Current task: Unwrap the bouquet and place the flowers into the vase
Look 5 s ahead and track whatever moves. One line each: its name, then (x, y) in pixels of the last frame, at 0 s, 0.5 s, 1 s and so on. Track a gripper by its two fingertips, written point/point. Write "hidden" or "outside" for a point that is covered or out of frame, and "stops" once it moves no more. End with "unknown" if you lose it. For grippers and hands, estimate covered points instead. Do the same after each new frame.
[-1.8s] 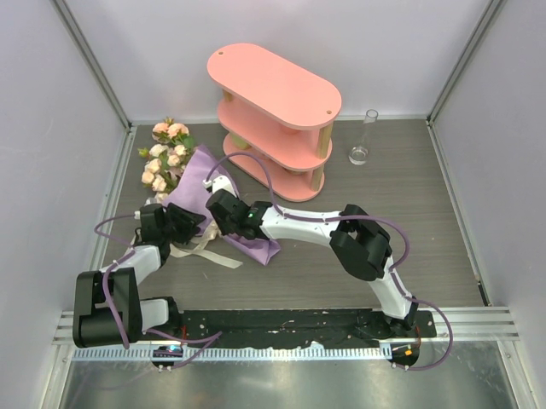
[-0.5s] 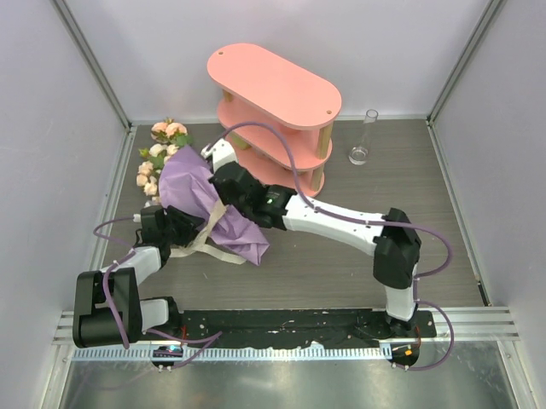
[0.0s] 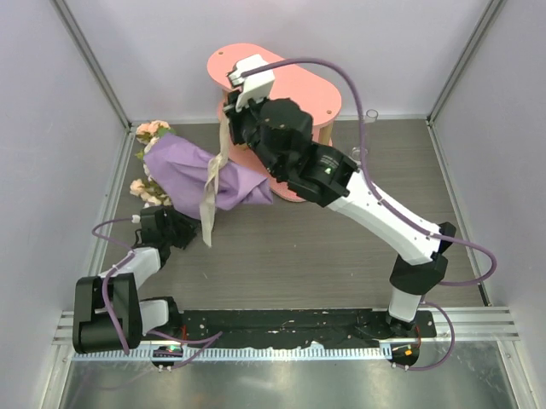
cream ribbon: (215, 175) (227, 198) (240, 221) (240, 222) (239, 222) (230, 231) (222, 223) (246, 187) (349, 187) (424, 222) (409, 236)
purple and pink wrapping paper: (200, 176) (221, 181) (241, 187) (241, 187) (243, 189) (236, 198) (225, 211) (216, 213) (213, 216) stops
cream rose spray: (179, 175) (186, 175) (193, 175) (193, 175) (193, 175) (187, 179) (178, 184) stops
leafy white rose stem: (171, 179) (175, 179) (180, 179) (180, 179) (180, 179) (173, 181) (164, 187) stops
pale pink rose spray: (169, 196) (177, 193) (186, 191) (178, 196) (179, 195) (169, 197) (153, 202) (151, 205) stops
robot's left gripper: (194, 232)/(200, 221) (184, 224)/(192, 213) (206, 205)/(209, 195) (243, 172)/(244, 168) (264, 169)/(264, 169) (239, 187)/(239, 187) (220, 200)/(220, 200) (212, 208)/(212, 208) (212, 209)/(212, 208) (208, 209)/(210, 207) (202, 197)/(210, 189)
robot's right gripper: (226, 104)/(226, 104) (235, 145)/(235, 145) (234, 164)/(234, 164) (232, 168)/(232, 168) (230, 168)/(230, 167) (230, 175)/(230, 175) (221, 164)/(221, 164) (238, 100)/(238, 100) (499, 43)/(499, 43) outside (356, 181)/(356, 181)

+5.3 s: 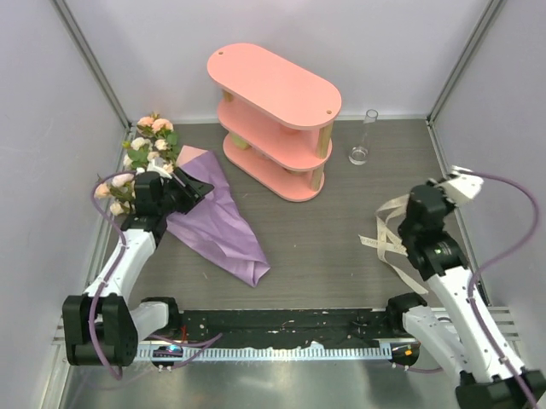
cream ribbon: (395, 239) (404, 247) (411, 247) stops
purple and pink wrapping paper: (213, 218) (213, 218) (216, 218) (226, 213) (237, 205) (237, 207) (223, 218) (218, 226) (218, 227) (222, 231) (225, 235)
robot's left gripper: (203, 195)/(211, 185) (175, 191)/(194, 178) (199, 236)/(210, 223) (250, 211)/(264, 201) (228, 201)/(245, 192) (231, 205)/(235, 204) (176, 260)/(182, 255) (171, 233)/(192, 215) (185, 198)/(198, 188) (188, 183)/(200, 176) (176, 169)/(185, 166)
robot's right gripper: (437, 191)/(437, 191) (424, 207)/(443, 227) (347, 217)/(370, 224) (300, 273)/(315, 264) (267, 257)/(269, 256) (277, 229)/(279, 229) (244, 231)/(250, 228) (237, 243)/(247, 236) (243, 259)/(255, 249) (261, 240)/(274, 230) (267, 240)/(281, 230)

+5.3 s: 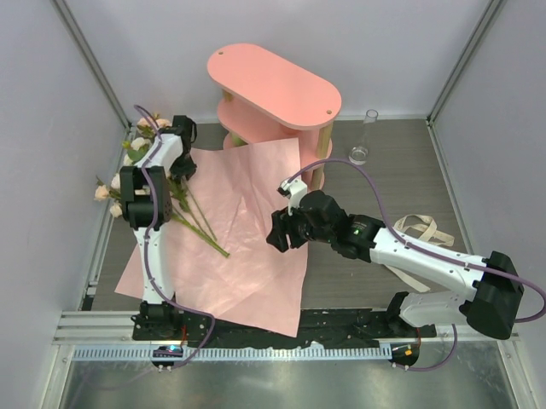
peach rose stem: (175, 164) (171, 156) (165, 113) (204, 125) (212, 134) (248, 121) (394, 83) (421, 60) (385, 30) (388, 23) (386, 31)
robot's left gripper: (179, 181)/(186, 178) (181, 174)/(181, 174) (182, 153)/(183, 153) (218, 187)/(218, 187) (224, 201)/(224, 202) (216, 201)/(226, 215) (212, 216)/(228, 228) (213, 222)/(233, 230) stops
robot's right gripper: (268, 240)/(282, 230) (273, 238)/(287, 229) (271, 213)/(285, 203) (224, 185)/(237, 171) (209, 180)/(213, 177) (219, 162)/(220, 161) (495, 92)/(497, 92) (384, 67)/(385, 67) outside (397, 7)/(398, 7) (390, 22)/(392, 22)

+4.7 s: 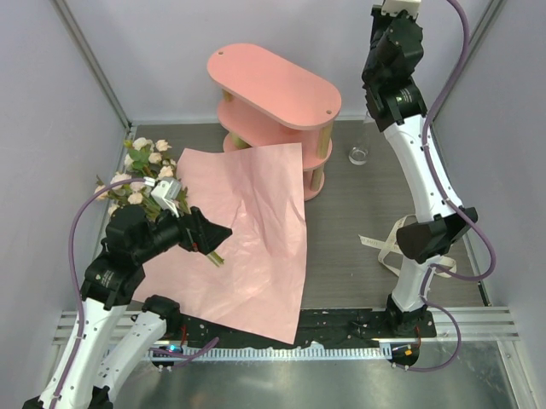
peach rose stem: (388, 26) (385, 37) (388, 48) (388, 56) (386, 58) (384, 60) (382, 61) (381, 61) (380, 61) (385, 64) (391, 66)
robot's left gripper: (210, 221)/(232, 229) (211, 221)/(232, 229) (211, 221)/(232, 229) (211, 222)/(233, 229) (211, 222)/(233, 230) (211, 223)/(233, 230) (212, 223)/(233, 230) (207, 221)/(230, 225) (186, 215)/(213, 204) (174, 209)/(187, 200) (178, 200)/(190, 194)
robot's right gripper: (397, 9)/(398, 10) (390, 29)/(391, 29) (394, 49)/(396, 49) (393, 60)/(395, 61) (385, 70)/(386, 70) (381, 78)/(382, 78) (369, 78)/(389, 81) (380, 114)/(411, 123) (329, 211)/(358, 212) (310, 232)/(336, 227) (316, 234)/(342, 225)

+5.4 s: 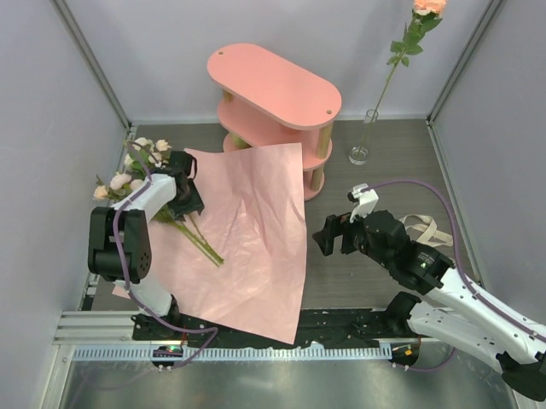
cream rose spray: (177, 188) (168, 165) (160, 142) (152, 118) (187, 135) (223, 152) (308, 97) (422, 42) (397, 38) (376, 45) (372, 56)
robot's left gripper: (185, 218)/(197, 212) (188, 224)/(197, 219) (192, 218)/(192, 217) (183, 173)/(183, 173) (215, 201)/(215, 201) (228, 217)/(228, 217) (214, 211)/(233, 224) stops
robot's right gripper: (314, 235)/(340, 226) (315, 235)/(341, 226) (315, 233)/(342, 224) (278, 207)/(303, 195) (200, 191)/(217, 181) (210, 175)/(216, 172) (284, 134)/(286, 133) (424, 54)/(426, 54) (381, 38)/(383, 38) (384, 27)/(386, 26) (379, 47)/(381, 47)

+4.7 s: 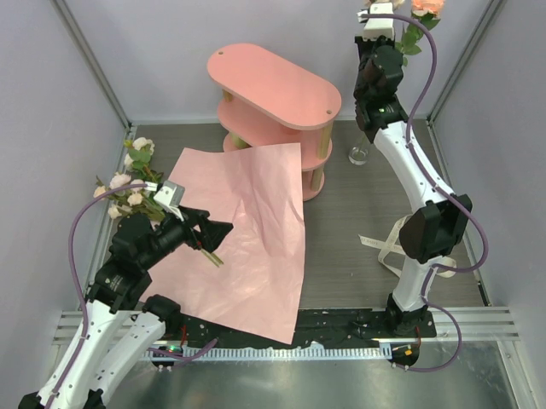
cream rose spray: (375, 51) (370, 60) (386, 66) (381, 71) (376, 78) (375, 77) stops
leafy white rose stem: (162, 192) (162, 192) (162, 192) (162, 192) (162, 192) (162, 192) (162, 192) (162, 192) (162, 192) (162, 192) (153, 169)
robot's left gripper: (210, 212)/(232, 223) (211, 213)/(233, 223) (211, 213)/(233, 223) (211, 213)/(234, 223) (211, 213)/(234, 223) (209, 212)/(232, 222) (188, 212)/(216, 206) (163, 203)/(180, 190) (169, 208)/(178, 200) (172, 213)/(176, 210) (167, 198)/(167, 198)
robot's right gripper: (384, 30)/(385, 30) (378, 63)/(380, 63) (388, 78)/(390, 78) (383, 83)/(384, 83) (374, 90)/(386, 91) (368, 98)/(399, 103) (366, 151)/(397, 160) (307, 229)/(335, 225) (313, 230)/(340, 223) stops

